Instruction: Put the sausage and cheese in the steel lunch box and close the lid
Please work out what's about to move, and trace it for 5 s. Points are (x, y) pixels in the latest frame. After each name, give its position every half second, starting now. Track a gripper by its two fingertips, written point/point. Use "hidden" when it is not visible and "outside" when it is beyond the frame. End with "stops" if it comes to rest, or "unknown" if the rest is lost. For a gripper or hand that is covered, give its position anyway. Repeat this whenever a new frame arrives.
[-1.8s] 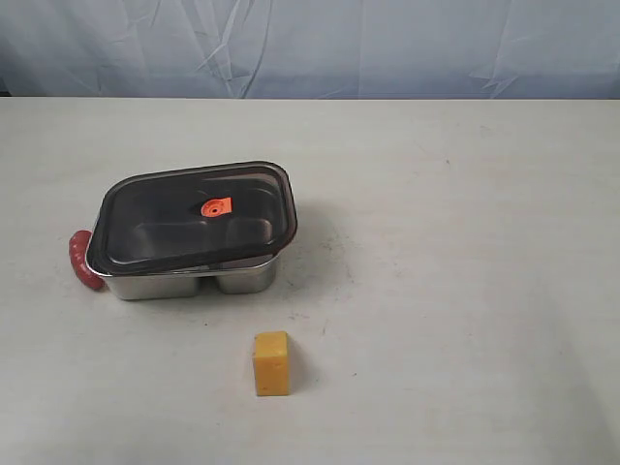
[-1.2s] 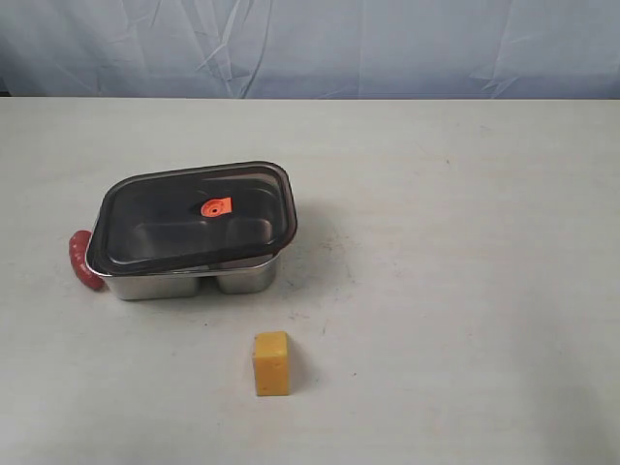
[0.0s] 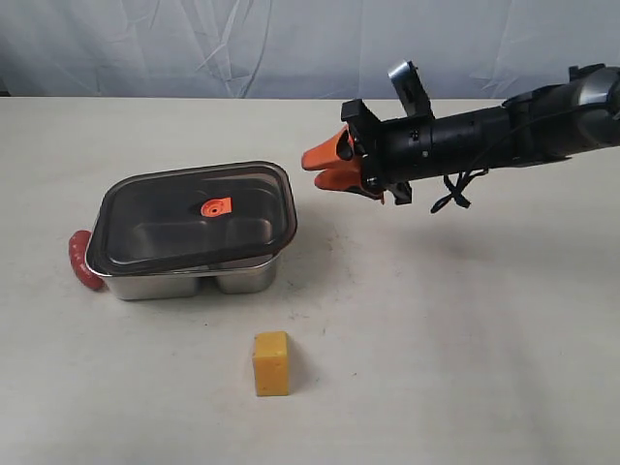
dark transparent lid with orange valve: (194, 217) (194, 217) (192, 216) (187, 183) (181, 150) (302, 101) (380, 169) (392, 229) (393, 279) (393, 289) (393, 289)
robot's right gripper: (302, 159)/(319, 180) (279, 195)/(297, 215) (271, 210)/(283, 222) (269, 213)/(276, 221) (264, 152)/(270, 159) (356, 71)/(365, 71) (437, 112)/(440, 105) (362, 300)/(362, 299) (376, 358)/(392, 321) (346, 270)/(347, 270) (339, 226)/(339, 226)

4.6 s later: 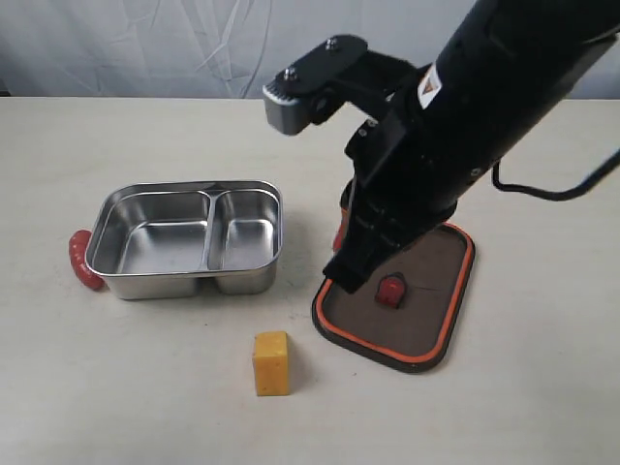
red sausage: (84, 260) (84, 260) (84, 260) (84, 260) (84, 260) (84, 260) (68, 238) (51, 217) (81, 203) (145, 238) (141, 242)
robot's left gripper: outside outside outside outside/(0, 216) (60, 265)/(101, 239) (67, 264)/(107, 239) (88, 267)/(114, 252) (61, 229)/(89, 215) (107, 180)/(133, 167) (125, 204)/(166, 191) (195, 276)/(240, 272)
robot's right gripper: (340, 252)/(340, 251) (341, 234)/(341, 233) (359, 284)/(359, 284) (380, 333)/(381, 333) (385, 345)/(385, 345) (383, 342)/(383, 342) (383, 342)/(383, 342) (383, 342)/(383, 342) (382, 340)/(382, 340) (379, 342)/(379, 342) (403, 334)/(403, 334)

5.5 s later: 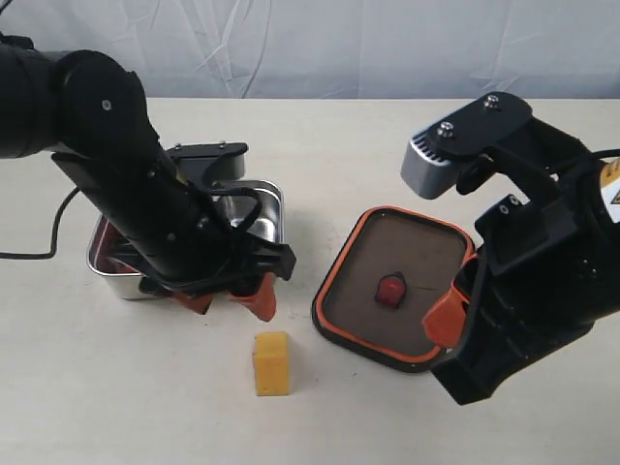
yellow cheese wedge: (271, 363) (264, 358) (260, 355) (258, 354) (253, 356) (253, 358) (267, 307) (232, 224) (242, 233) stops
robot's left gripper: (218, 308)/(277, 315) (233, 349)/(294, 354) (240, 366)/(299, 372) (238, 337)/(289, 357) (235, 350)/(277, 372) (239, 350)/(281, 371) (248, 301)/(292, 322) (209, 217)/(252, 232) (229, 221)/(275, 236) (215, 228)/(216, 229) (202, 218)/(203, 218)
robot's right gripper: (431, 332)/(432, 331) (436, 335)/(436, 335) (438, 336)/(438, 335) (439, 337)/(439, 337) (439, 338)/(440, 337) (439, 338)/(440, 337) (440, 338)/(440, 338) (442, 333)/(442, 333) (471, 268)/(471, 268) (514, 241)/(524, 242) (457, 282)/(494, 288)

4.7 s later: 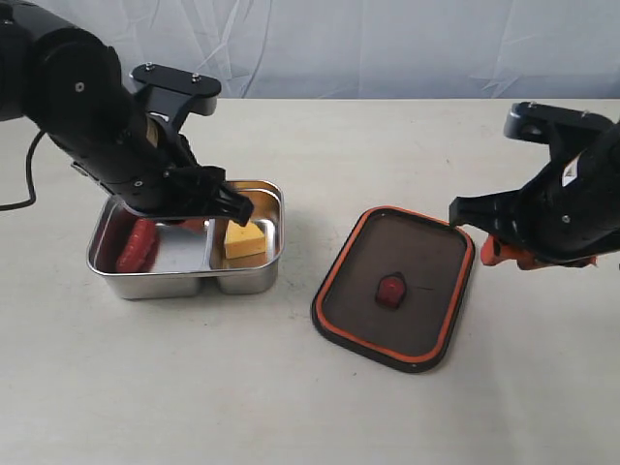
dark transparent lid with orange valve: (393, 289) (393, 289) (393, 289) (400, 274) (413, 246) (408, 226) (368, 210) (337, 190) (282, 170) (179, 109) (173, 137)
robot's left gripper: (205, 222)/(205, 222) (203, 217)/(203, 217) (204, 216)/(204, 216) (205, 223)/(207, 224) (240, 231)/(295, 238) (299, 198)/(353, 194) (294, 183)/(348, 185) (313, 175)/(327, 175) (295, 173)/(307, 175) (169, 92)/(178, 104) (180, 123)/(183, 138)
robot's right gripper: (480, 259)/(517, 264) (450, 284)/(486, 291) (440, 282)/(471, 288) (452, 293)/(463, 294) (467, 239)/(480, 240) (468, 208)/(481, 209) (416, 201)/(428, 203) (394, 183)/(405, 185) (385, 172)/(434, 174) (452, 118)/(508, 119) (453, 138)/(509, 136)

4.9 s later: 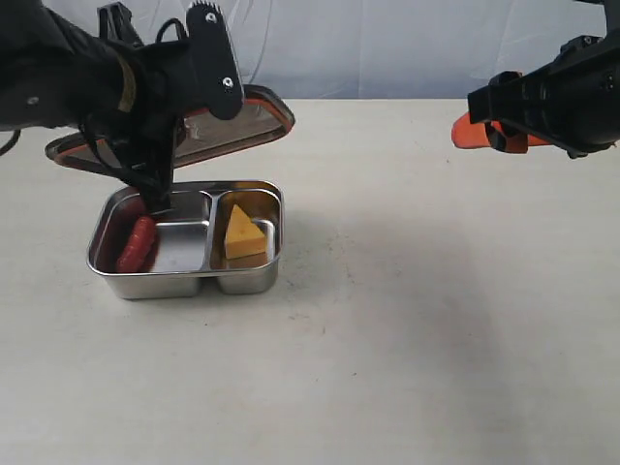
dark transparent lid with orange valve: (172, 133) (176, 156) (178, 171) (176, 187) (180, 207) (185, 232) (186, 233) (188, 234) (188, 235) (185, 237) (184, 241)
robot's left gripper: (183, 119)/(186, 134) (194, 144)/(196, 158) (197, 160)/(199, 174) (191, 186)/(191, 200) (198, 206)/(198, 227) (190, 236)/(193, 283) (196, 238)/(200, 285) (200, 243)/(205, 290) (194, 249)/(200, 296) (186, 257)/(192, 304) (169, 263)/(177, 311)
robot's right gripper: (453, 134)/(508, 133) (456, 144)/(512, 140) (458, 147)/(514, 142) (459, 148)/(515, 143) (460, 149)/(515, 144) (459, 155)/(515, 149) (458, 162)/(513, 157) (456, 165)/(511, 161) (420, 210)/(467, 236) (371, 210)/(405, 248) (370, 207)/(403, 244)

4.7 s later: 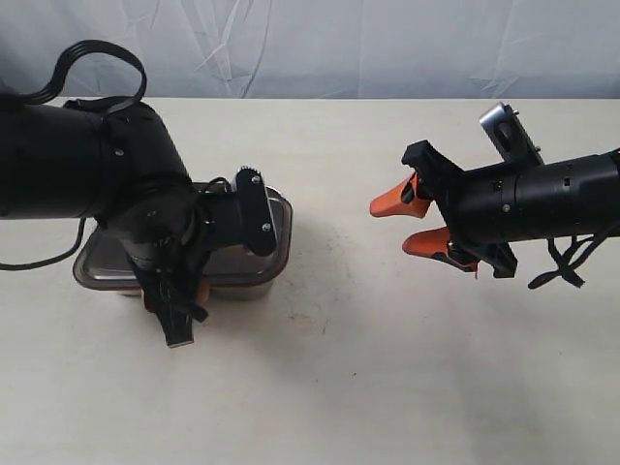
dark transparent lid with orange valve: (184, 238) (184, 243) (184, 247) (184, 247) (184, 247) (184, 247) (184, 247) (185, 244) (187, 237) (190, 230) (188, 225)
robot's left gripper: (181, 257)/(188, 305) (168, 265)/(176, 314) (167, 237)/(174, 286) (146, 276)/(147, 277) (204, 337)/(205, 338) (213, 346)/(213, 346) (215, 332)/(216, 332) (212, 325)/(213, 326) (207, 312)/(208, 312) (219, 301)/(220, 301) (214, 288)/(214, 289)
robot's right gripper: (371, 208)/(404, 246) (368, 207)/(401, 244) (364, 209)/(397, 245) (382, 227)/(382, 228) (386, 226)/(386, 226) (399, 223)/(399, 223) stops

